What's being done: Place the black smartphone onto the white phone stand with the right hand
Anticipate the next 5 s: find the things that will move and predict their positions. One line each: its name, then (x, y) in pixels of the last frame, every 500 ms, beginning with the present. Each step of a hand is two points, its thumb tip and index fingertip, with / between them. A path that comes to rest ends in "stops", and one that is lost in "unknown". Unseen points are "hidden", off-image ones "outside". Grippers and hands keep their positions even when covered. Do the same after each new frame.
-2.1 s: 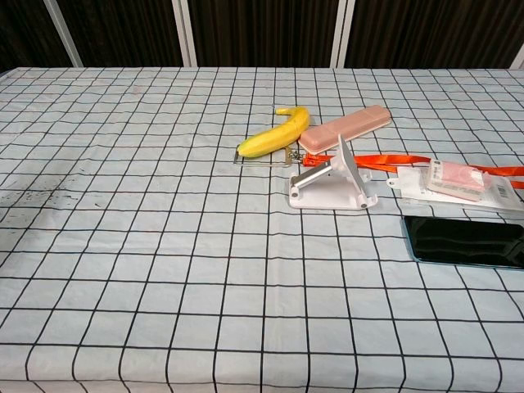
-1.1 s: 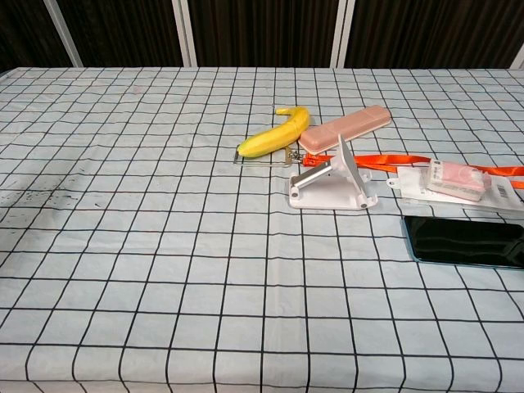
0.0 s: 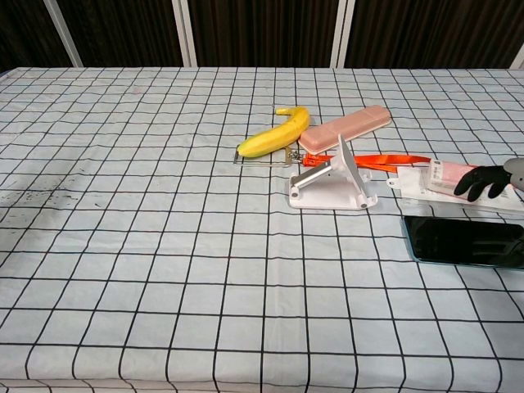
black smartphone: (475, 242) (475, 242) (475, 242) (475, 242) (475, 243) (476, 243) (470, 213) (447, 138) (416, 98) (393, 99) (379, 109)
right robot hand: (489, 255)/(456, 193) (478, 267)/(449, 208) (473, 270)/(446, 213) (469, 270)/(446, 217) (469, 271)/(446, 218) (469, 270)/(448, 217) (465, 240)/(446, 185) (443, 159)/(433, 110) (412, 111)/(406, 72) (389, 109)/(387, 72) (376, 119)/(375, 84)

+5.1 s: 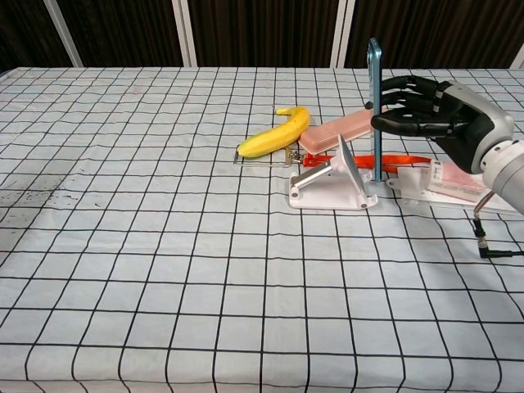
black smartphone: (376, 112) (369, 117) (369, 129) (368, 132) (364, 136) (359, 140) (359, 142) (356, 143) stops
right robot hand: (373, 121)/(372, 88) (365, 125)/(366, 94) (364, 135)/(365, 104) (364, 141)/(365, 107) (360, 146)/(360, 111) (355, 150)/(353, 116) (355, 153)/(353, 119) (354, 156)/(360, 109) (353, 162)/(372, 99) (369, 166)/(391, 90) (435, 166)/(442, 78)

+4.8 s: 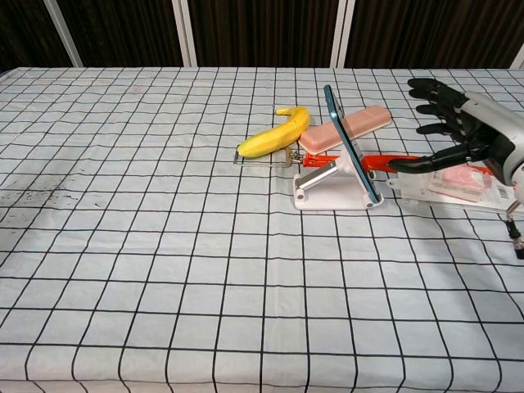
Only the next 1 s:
right robot hand: (390, 164)/(409, 82) (504, 170)/(493, 71) outside

